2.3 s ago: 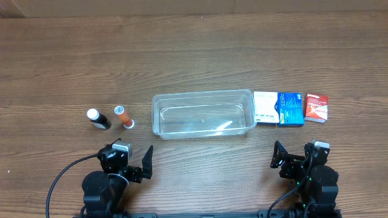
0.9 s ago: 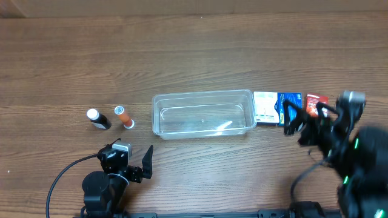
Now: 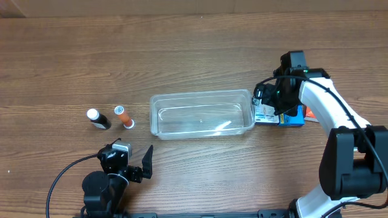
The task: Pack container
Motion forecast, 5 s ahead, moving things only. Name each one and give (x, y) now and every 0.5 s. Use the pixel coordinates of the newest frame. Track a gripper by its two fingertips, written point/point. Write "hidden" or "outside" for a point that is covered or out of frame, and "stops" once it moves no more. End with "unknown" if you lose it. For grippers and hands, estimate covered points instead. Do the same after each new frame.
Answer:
white box: (266, 108) (266, 108) (265, 108) (259, 107) (243, 105) (230, 105) (232, 112) stops
blue box: (291, 109) (292, 109) (293, 109) (293, 110) (293, 110) (293, 110) (293, 110) (293, 110) (293, 110) (289, 110) (260, 98)
robot's right gripper: (252, 103)/(278, 110) (254, 106)/(274, 111) (253, 105)/(278, 112) (257, 110)/(273, 115) (245, 94)/(261, 95) (222, 107)/(239, 106) (220, 112)/(245, 111) (277, 78)/(312, 87) (280, 103)/(310, 110) (278, 109)/(298, 113) (266, 91)/(289, 94)

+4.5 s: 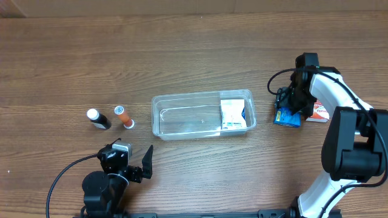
blue box: (289, 110) (260, 98) (215, 105) (214, 109) (210, 112) stops
red box: (317, 108) hidden (317, 108) (317, 108) (317, 108) (317, 108) (317, 108) (318, 109) (308, 100) (252, 101) (188, 109)
robot's right gripper: (278, 109)/(298, 113) (266, 91)/(289, 94) (205, 109)/(225, 108) (203, 110)/(223, 110) (203, 104)/(227, 103) (222, 84)/(253, 86) (311, 84)/(343, 97) (306, 106)/(335, 112) (302, 109)/(318, 116) (219, 96)/(238, 95) (181, 109)/(197, 108)

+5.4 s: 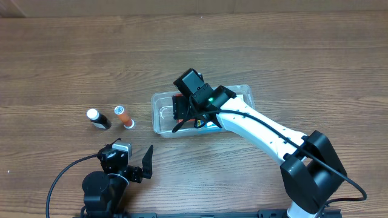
dark bottle with white cap: (99, 119) (99, 119) (99, 119) (99, 119) (99, 119) (99, 119) (99, 119) (100, 97) (121, 81) (170, 104) (166, 106)
robot's left gripper: (122, 141)/(152, 147) (122, 141)/(152, 147) (111, 141)/(143, 145) (99, 136)/(135, 137) (59, 103)/(101, 94) (65, 121)/(95, 109) (86, 117)/(102, 112) (80, 107)/(89, 104) (144, 66)/(153, 65) (168, 97)/(175, 97) (163, 104)/(170, 104)
robot's right gripper: (176, 110)/(194, 108) (194, 95)/(223, 94) (333, 58)/(360, 84) (332, 62)/(359, 89) stops

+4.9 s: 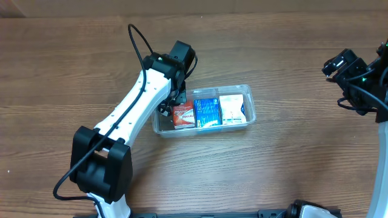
orange tube: hidden hidden (124, 117) (124, 117) (124, 119) (122, 123) (139, 86) (169, 109) (163, 117) stops
robot's left gripper: (163, 103)/(170, 102) (155, 99)/(185, 97) (98, 95)/(135, 87) (102, 111)/(128, 107) (109, 113)/(128, 111) (114, 115)/(122, 114) (128, 82)/(136, 83) (160, 103)/(167, 105) (159, 115)/(166, 117) (145, 114)/(175, 121) (58, 84)/(104, 74)

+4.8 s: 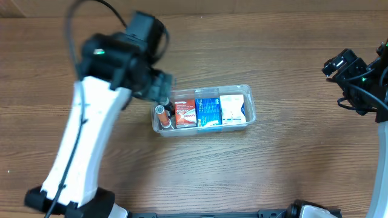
robot's left gripper: (121, 87)/(160, 92) outside/(48, 88) (10, 106)/(55, 77) (10, 105)/(55, 77) (11, 105)/(55, 76) (11, 105)/(55, 76) (11, 105)/(55, 76) (12, 110)/(56, 81) (76, 120)/(117, 116) (113, 144)/(145, 146) (118, 148)/(148, 149)
robot's right gripper: (332, 62)/(359, 89) (332, 62)/(359, 89) (331, 64)/(358, 91) (331, 117)/(381, 125) (282, 141)/(316, 140) (272, 143)/(302, 142) stops

